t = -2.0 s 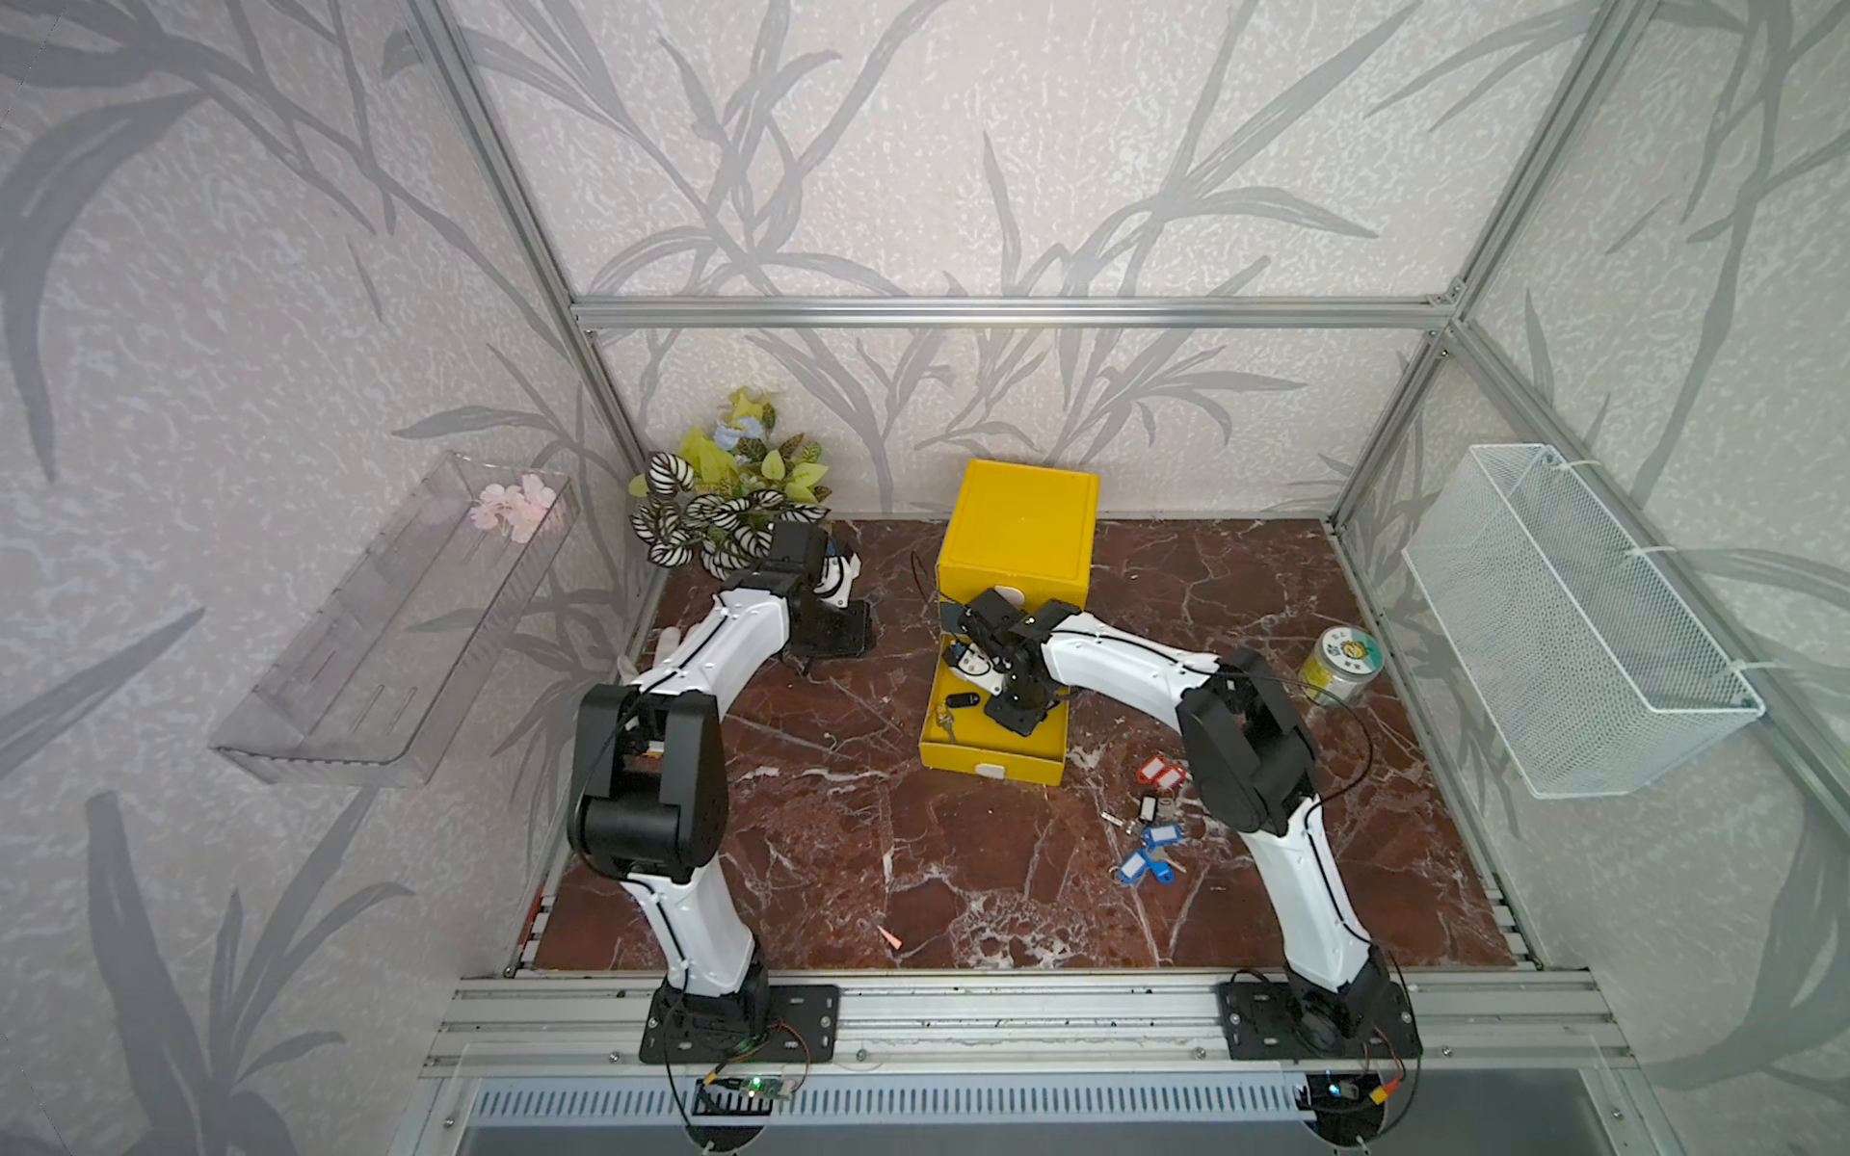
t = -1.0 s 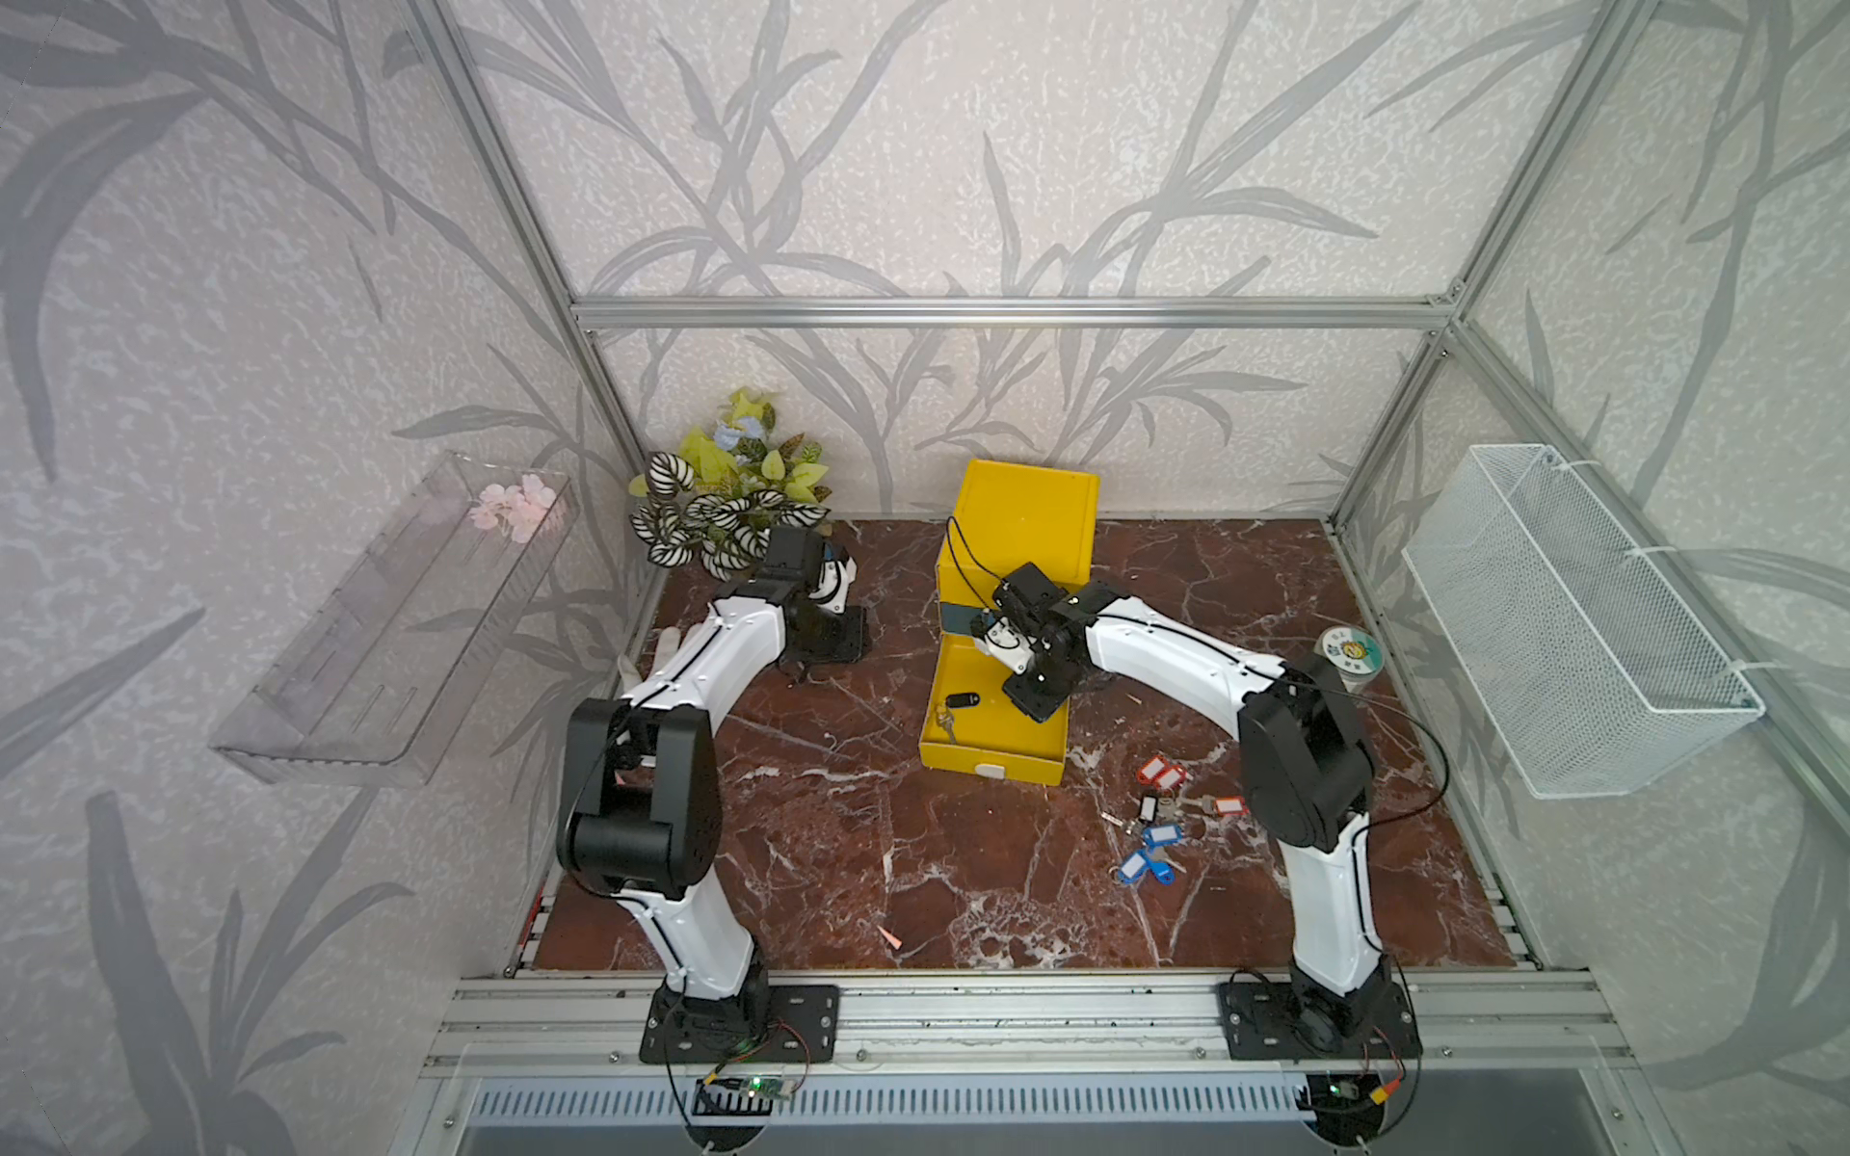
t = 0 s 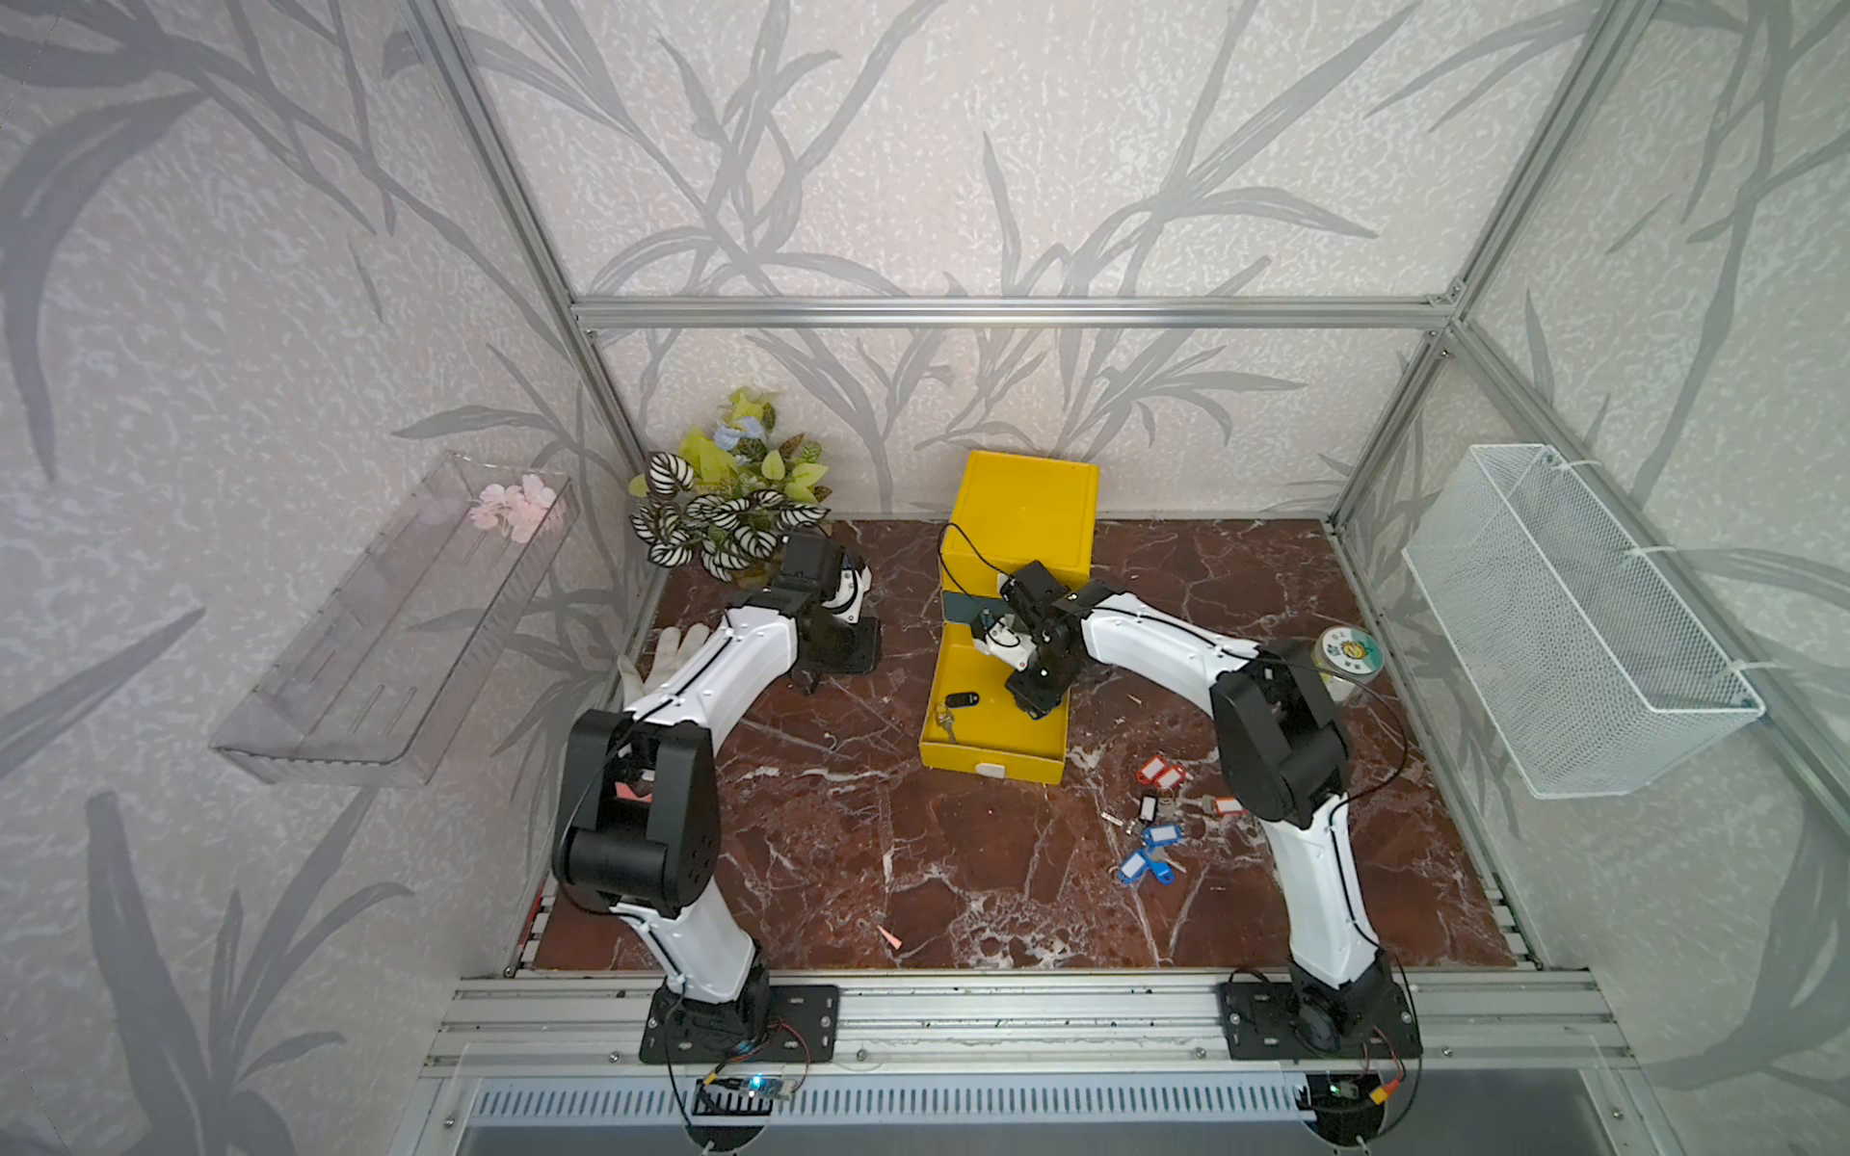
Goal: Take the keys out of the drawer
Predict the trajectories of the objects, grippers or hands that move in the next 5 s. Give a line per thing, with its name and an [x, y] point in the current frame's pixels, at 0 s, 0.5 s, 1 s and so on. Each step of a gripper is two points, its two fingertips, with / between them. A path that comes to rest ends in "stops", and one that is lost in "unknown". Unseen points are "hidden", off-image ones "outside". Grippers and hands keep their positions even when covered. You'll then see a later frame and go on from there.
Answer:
robot's left gripper: [864, 657]/[881, 658] [867, 660]/[884, 661] [869, 660]/[886, 662] [869, 660]/[887, 661] [949, 622]/[964, 629] [1017, 645]/[1030, 651] [1033, 663]/[1044, 667] [905, 601]/[916, 600] [878, 616]/[888, 612] [840, 636]/[851, 630] [842, 636]/[853, 629]
robot's right gripper: [1022, 707]/[1034, 692] [1018, 715]/[1028, 703] [1025, 707]/[1028, 704] [1032, 713]/[1043, 699] [1038, 650]/[1053, 642] [1120, 637]/[1138, 634] [1113, 648]/[1131, 645] [1023, 656]/[1038, 649] [959, 715]/[971, 702] [942, 708]/[953, 693] [945, 690]/[954, 675]

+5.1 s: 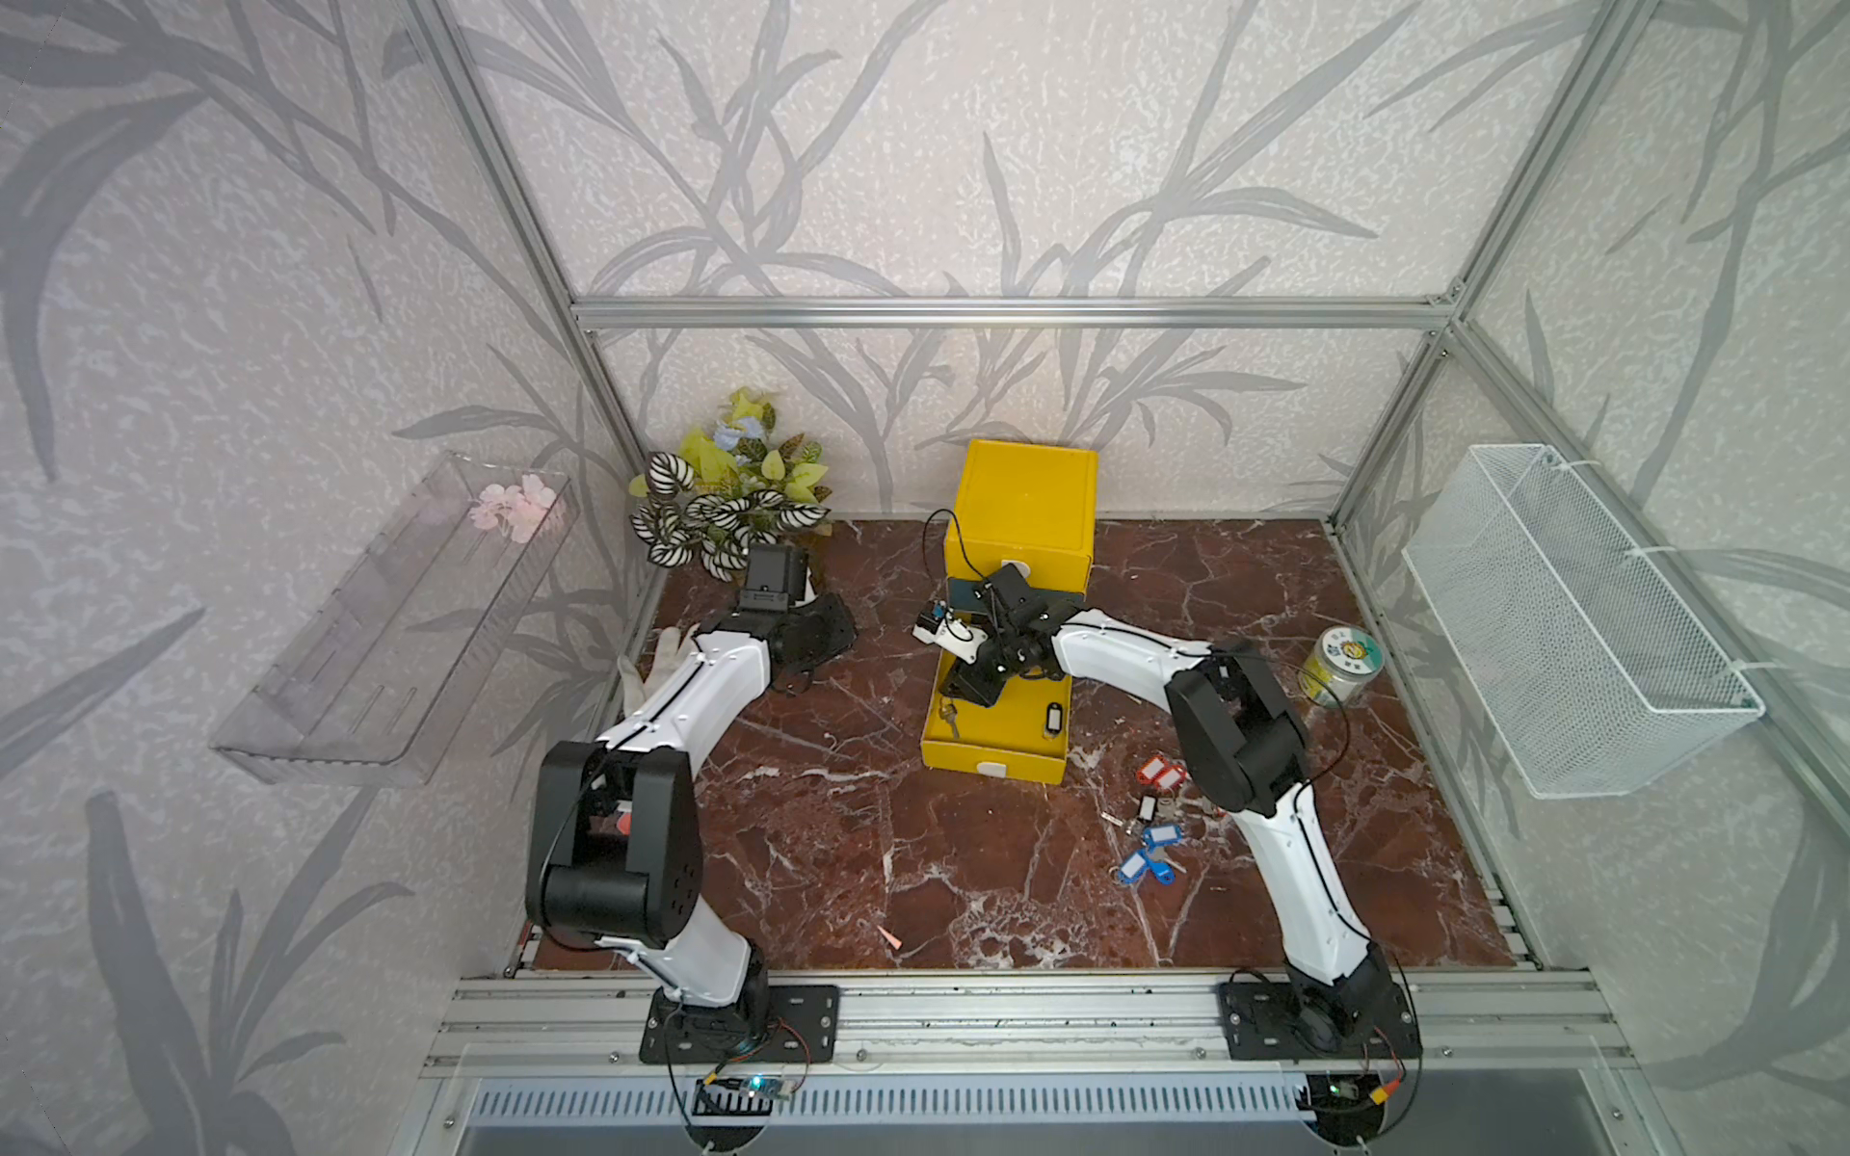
key with black tag: [957, 708] [954, 705] [954, 703] [958, 683] hidden hidden [1182, 766] [1186, 795] [1188, 812] stops
robot's left gripper: [842, 636]/[854, 629] [842, 644]/[854, 637] [840, 640]/[852, 634] [839, 640]/[851, 633] [886, 593]/[899, 589] [983, 628]/[995, 629] [1028, 694]/[1046, 699] [1040, 706]/[1057, 717] [1042, 719]/[1059, 733] stops
robot's right gripper: [941, 693]/[949, 678] [942, 699]/[948, 687] [949, 694]/[951, 693] [955, 681]/[956, 680] [997, 627]/[998, 625] [1131, 679]/[1134, 679] [1168, 738]/[1195, 737] [1161, 745]/[1187, 743] stops

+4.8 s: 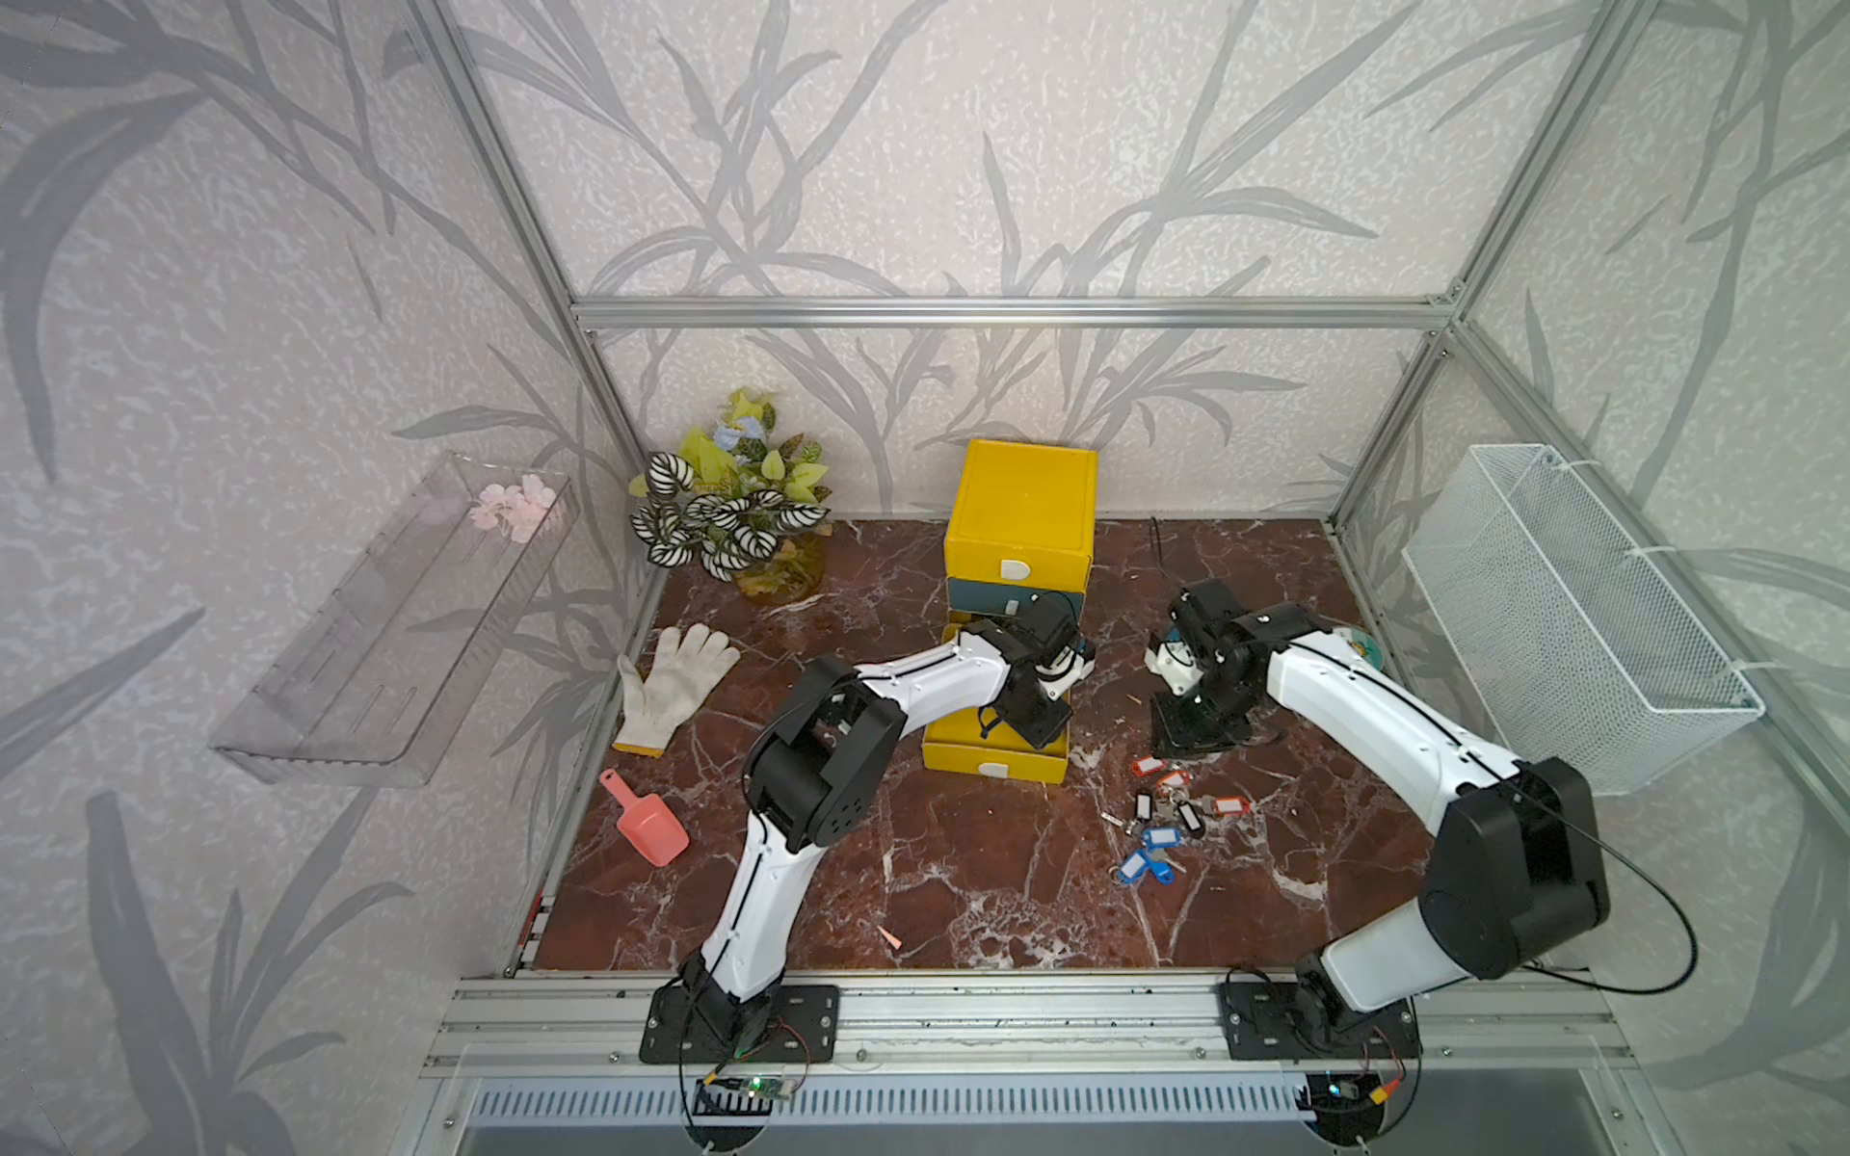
robot's left gripper: [1040, 724]/[1057, 739] [1035, 719]/[1041, 725] [1033, 716]/[1033, 716] [1037, 667]/[1037, 667] [1082, 696]/[1082, 696] [1137, 729]/[1150, 753] [1050, 781]/[1050, 782] [973, 789]/[973, 789] [976, 768]/[976, 768] [976, 761]/[976, 761] [1003, 775]/[1003, 775]
robot's right gripper: [1154, 754]/[1179, 751] [1155, 754]/[1179, 750] [1154, 753]/[1178, 750] [1143, 707]/[1167, 703] [1161, 656]/[1187, 655] [1188, 633]/[1214, 636] [1126, 507]/[1149, 511] [1023, 455]/[1044, 454] [1006, 489]/[1027, 487] stops

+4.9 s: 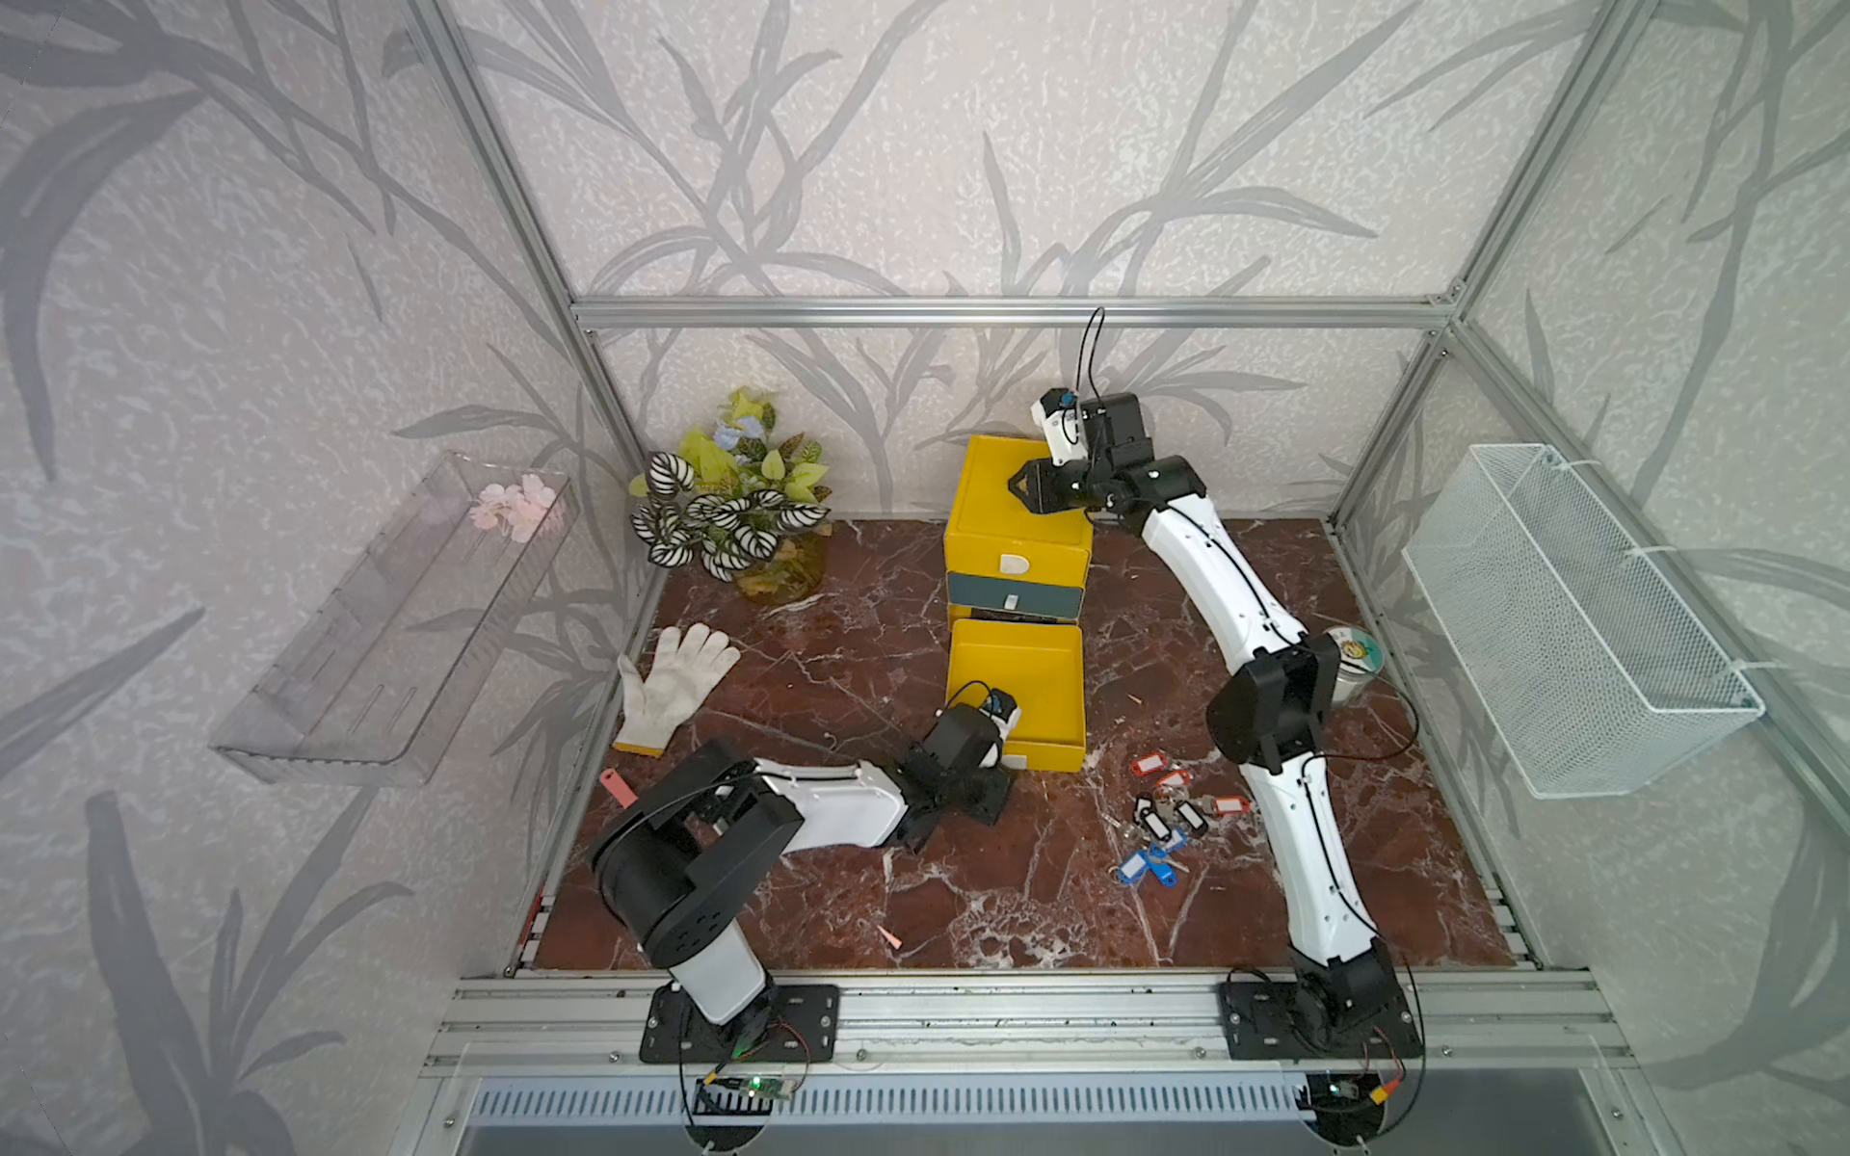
robot's left gripper: [1000, 775]/[1000, 775] [967, 774]/[967, 774] [925, 724]/[925, 724] [904, 721]/[904, 721] [906, 735]/[906, 735] [913, 774]/[913, 774] [935, 772]/[935, 772] [944, 758]/[945, 758] [952, 757]/[952, 757] [989, 769]/[989, 769] [993, 767]/[993, 767]
robot's right gripper: [1007, 488]/[1027, 485] [1045, 531]/[1067, 528] [1124, 638]/[1141, 638] [1087, 705]/[1099, 707] [1073, 702]/[1084, 704] [1086, 574]/[1100, 573] [1013, 515]/[1028, 513] [1008, 519]/[1023, 516] [1007, 520]/[1022, 517] [1007, 524]/[1022, 521] [1095, 567]/[1111, 566]

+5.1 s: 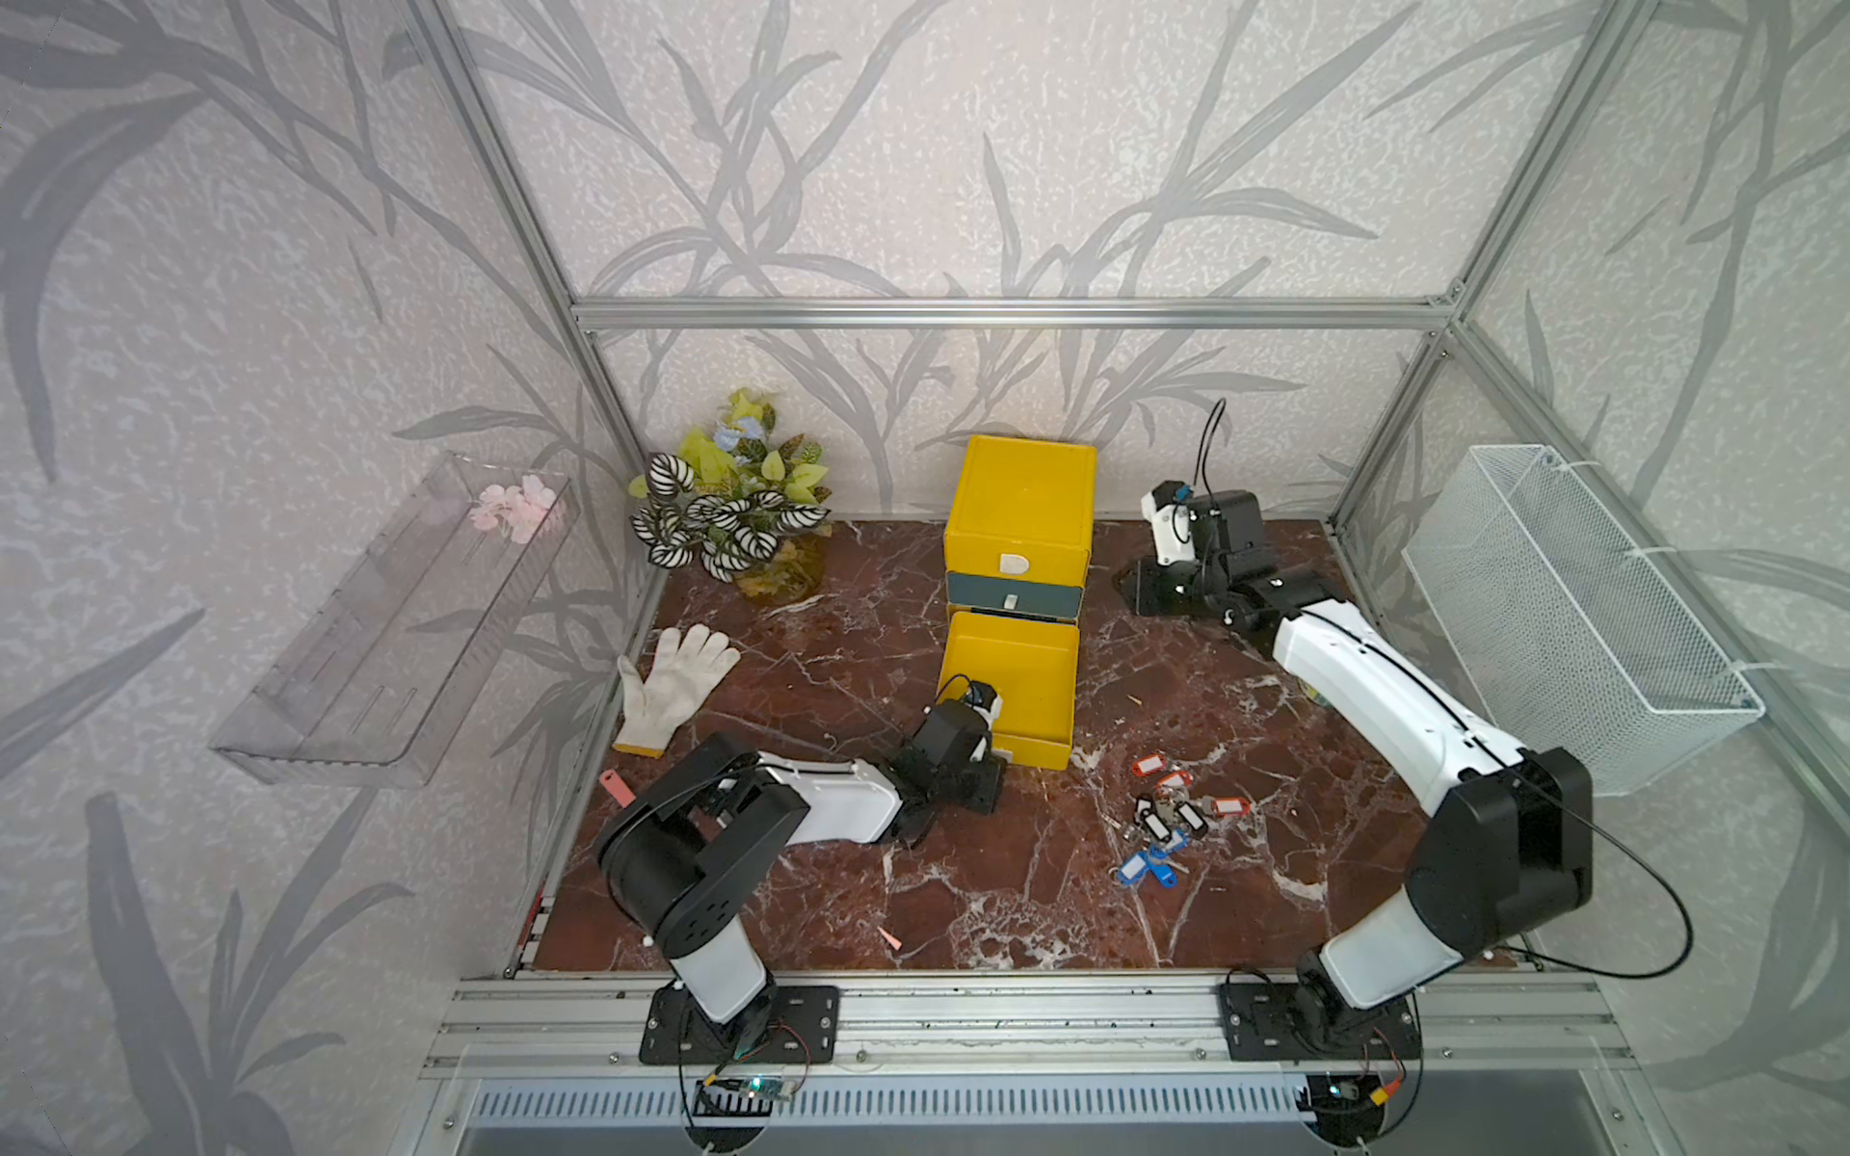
yellow drawer: [1006, 691] [1006, 691] [1003, 688] [1000, 683] [1001, 669] [1009, 637] [1014, 603] stops
robot's left gripper: [993, 767]/[993, 767] [990, 766]/[990, 766] [986, 765]/[986, 765] [979, 757]/[979, 757] [984, 744]/[984, 744] [1009, 686]/[1009, 686] [1020, 632]/[1020, 632] [1028, 626]/[1030, 626] [1047, 638]/[1052, 638] [1053, 631]/[1058, 630] [984, 622]/[992, 622]
robot's right gripper: [1112, 583]/[1126, 583] [1081, 674]/[1089, 676] [1071, 664]/[1079, 666] [1072, 662]/[1080, 664] [1080, 661]/[1089, 664] [1089, 642]/[1099, 645] [1102, 633]/[1113, 636] [1107, 629]/[1120, 632] [1112, 636]/[1125, 639] [1124, 622]/[1137, 625] [1207, 639]/[1228, 643]

